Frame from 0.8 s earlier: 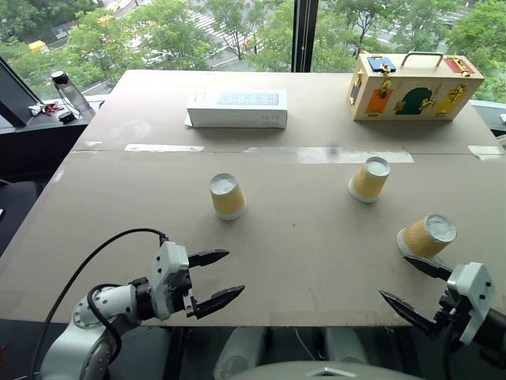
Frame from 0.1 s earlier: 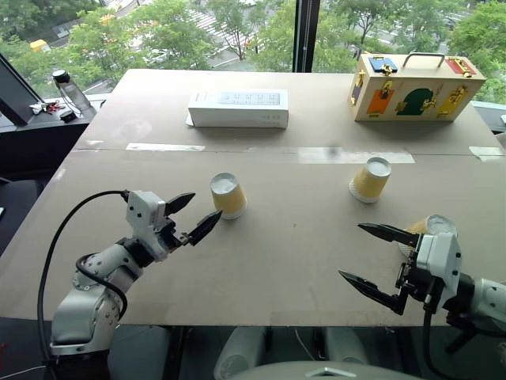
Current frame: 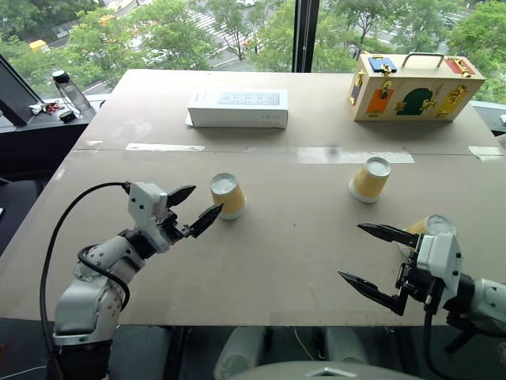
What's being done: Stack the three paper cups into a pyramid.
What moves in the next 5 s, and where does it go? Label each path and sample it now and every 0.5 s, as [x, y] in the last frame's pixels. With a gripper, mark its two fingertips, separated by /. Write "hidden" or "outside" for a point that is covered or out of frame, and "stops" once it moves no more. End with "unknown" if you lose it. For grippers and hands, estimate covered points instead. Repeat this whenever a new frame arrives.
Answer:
yellow paper cup: [229, 196] [229, 196] [263, 193] [279, 195] stops
yellow paper cup: [425, 238] [425, 238] [425, 238] [425, 238] [425, 238] [425, 238] [425, 237] [389, 223] [330, 199] [315, 201] [312, 202]
left gripper: [197, 186]/[224, 203] [221, 179]/[240, 195] [257, 176]/[273, 192] [275, 178]/[289, 194] [264, 162]/[282, 184] [269, 190]/[280, 227] [269, 214]/[272, 259] [250, 224]/[255, 267] [218, 225]/[232, 260] [206, 229]/[223, 264] [205, 230]/[222, 265]
right gripper: [357, 225]/[337, 271] [361, 231]/[339, 276] [368, 229]/[342, 271] [374, 230]/[345, 268] [389, 204]/[353, 236] [451, 211]/[411, 229] [446, 218]/[416, 230] [406, 207]/[383, 219] [343, 182]/[323, 199] [326, 183]/[308, 201] [329, 174]/[308, 202]

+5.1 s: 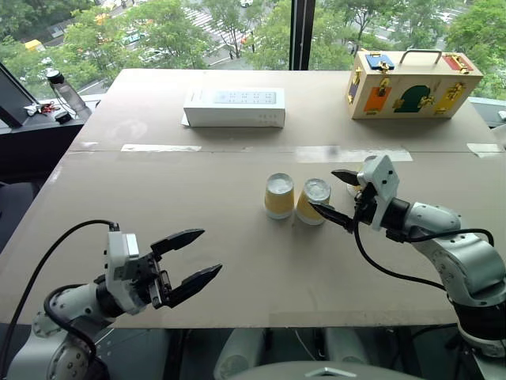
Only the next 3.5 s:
yellow paper cup: [368, 180] [366, 178] [366, 178] [351, 140] [325, 156] [299, 171] [302, 172] [307, 173]
left gripper: [206, 230]/[222, 265] [221, 226]/[238, 263] [218, 219]/[234, 260] [213, 215]/[232, 254] [196, 223]/[214, 259] [179, 230]/[197, 264] [185, 229]/[204, 259] [194, 227]/[213, 252]
right gripper: [330, 172]/[309, 203] [385, 153]/[355, 172] [375, 162]/[353, 175] [365, 119]/[340, 139] [335, 132]/[313, 157] [304, 146]/[287, 175] [335, 162]/[317, 194] [373, 182]/[355, 217]

